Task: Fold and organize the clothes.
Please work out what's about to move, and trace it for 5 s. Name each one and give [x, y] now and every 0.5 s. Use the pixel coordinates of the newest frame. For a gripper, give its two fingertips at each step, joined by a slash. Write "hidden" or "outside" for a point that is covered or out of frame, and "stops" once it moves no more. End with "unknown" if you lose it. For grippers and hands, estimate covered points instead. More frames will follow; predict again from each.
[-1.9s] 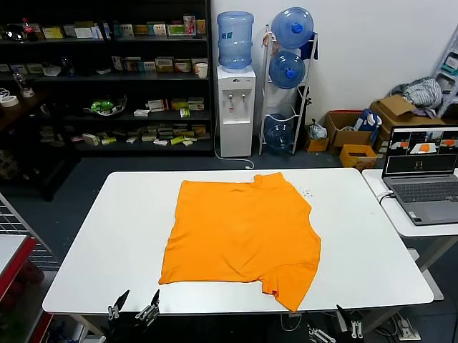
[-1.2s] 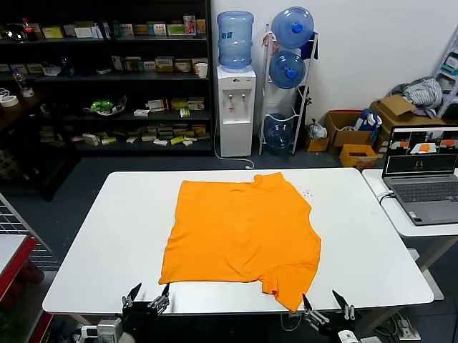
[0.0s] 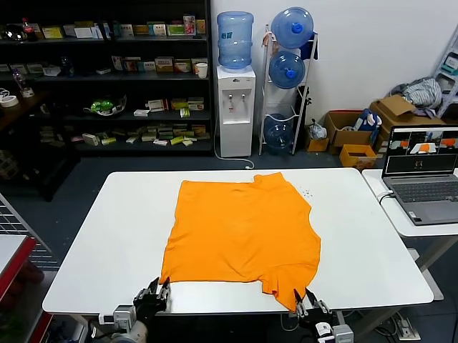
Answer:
orange T-shirt: [243, 234] [243, 236] [246, 246] [247, 244] [246, 231] stops
left gripper: [158, 277]/[169, 277] [165, 281]/[167, 281] [163, 288]/[166, 288] [163, 275]/[166, 275] [164, 246]/[169, 246] [161, 237]/[169, 236] [158, 236]/[171, 234] [157, 245]/[175, 244] [156, 254]/[178, 253] [164, 253]/[174, 252] [163, 253]/[168, 253]
right gripper: [294, 289]/[306, 288] [301, 292]/[303, 292] [307, 298]/[310, 298] [312, 281]/[314, 281] [309, 245]/[314, 245] [301, 231]/[312, 231] [298, 227]/[313, 227] [299, 239]/[318, 240] [301, 252]/[323, 252] [310, 255]/[318, 256] [317, 256]/[321, 256]

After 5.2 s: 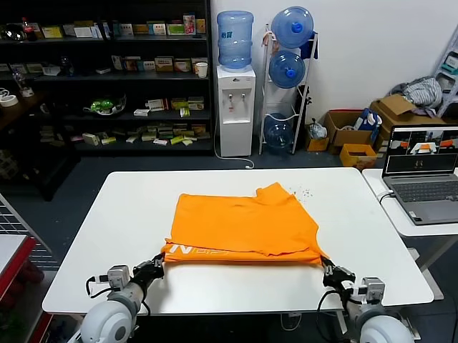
orange T-shirt: [245, 228] [250, 248] [252, 258] [252, 258] [252, 258] [252, 258] [252, 258] [252, 258] [252, 258] [250, 256] [251, 263]
left gripper: [162, 253]/[165, 253] [162, 273]/[165, 273] [160, 280]/[168, 280] [155, 251]/[174, 249] [161, 219]/[182, 217] [166, 215]/[184, 214] [171, 211]/[186, 211] [177, 212]/[185, 212] [180, 212]/[182, 214] [175, 209]/[177, 209] [177, 224]/[179, 225]
right gripper: [320, 256]/[323, 256] [330, 283]/[333, 283] [333, 286]/[342, 286] [321, 248]/[342, 249] [306, 214]/[328, 214] [296, 212]/[314, 211] [287, 210]/[300, 207] [288, 207]/[295, 205] [292, 205]/[294, 204] [301, 208]/[303, 207] [308, 222]/[310, 221]

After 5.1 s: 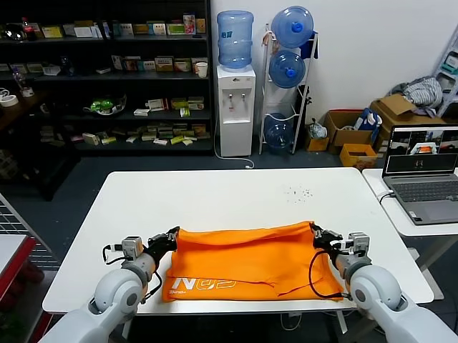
orange T-shirt: [251, 264] [252, 267] [252, 270] [253, 271] [253, 271] [253, 271] [229, 268] [198, 265] [141, 258] [162, 260] [175, 261]
left gripper: [177, 227]/[180, 228] [177, 238]/[181, 239] [177, 250]/[182, 251] [177, 256]/[183, 256] [177, 262]/[183, 261] [177, 267]/[184, 265] [154, 262]/[160, 260] [125, 254]/[128, 252] [67, 240]/[71, 239] [137, 248]/[140, 247] [186, 246]/[190, 246]
right gripper: [309, 224]/[312, 224] [312, 236]/[317, 235] [314, 248]/[321, 246] [315, 250]/[328, 249] [316, 251]/[335, 250] [316, 251]/[343, 251] [314, 248]/[341, 248] [311, 244]/[337, 244] [306, 242]/[332, 242] [308, 246]/[334, 247] [310, 248]/[337, 250]

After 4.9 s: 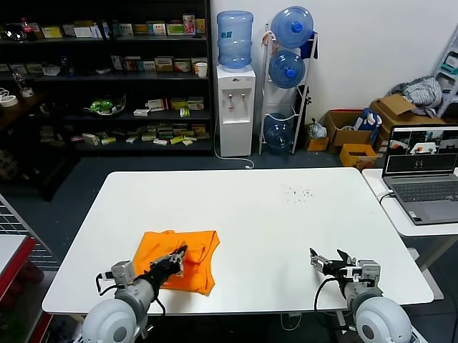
orange T-shirt: [175, 261] [176, 261] [178, 261] [178, 262] [178, 262] [178, 262] [178, 262] [172, 259] [156, 254] [135, 249] [113, 245]
left gripper: [184, 247]/[187, 246] [193, 244]/[201, 245] [157, 244]/[177, 245] [138, 246]/[161, 247] [129, 250]/[150, 252] [135, 251]/[149, 252] [145, 251]/[151, 252] [143, 247]/[146, 247] [129, 234]/[133, 235] [111, 228]/[114, 228] [90, 223]/[94, 224]
right gripper: [310, 248]/[337, 249] [309, 249]/[336, 251] [308, 247]/[335, 249] [307, 247]/[334, 249] [306, 248]/[334, 250] [307, 249]/[334, 250] [308, 249]/[335, 251] [306, 249]/[333, 250] [301, 246]/[327, 247] stops

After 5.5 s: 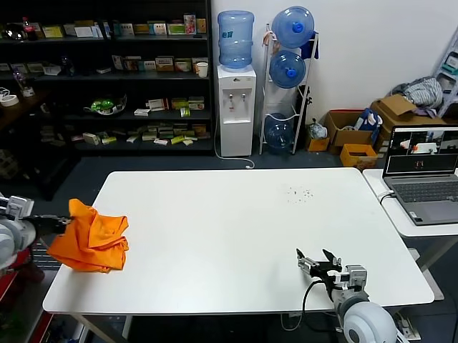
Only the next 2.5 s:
orange T-shirt: [90, 241] [152, 244] [220, 245] [238, 245] stops
left gripper: [70, 218]/[74, 219] [175, 231]/[178, 232] [250, 231]/[254, 233] [255, 227]/[263, 226] [220, 208]/[237, 203] [128, 243]/[152, 238]
right gripper: [296, 249]/[323, 249] [308, 252]/[335, 254] [320, 257]/[348, 260] [321, 250]/[349, 252] [319, 232]/[348, 230] [338, 239]/[368, 237]

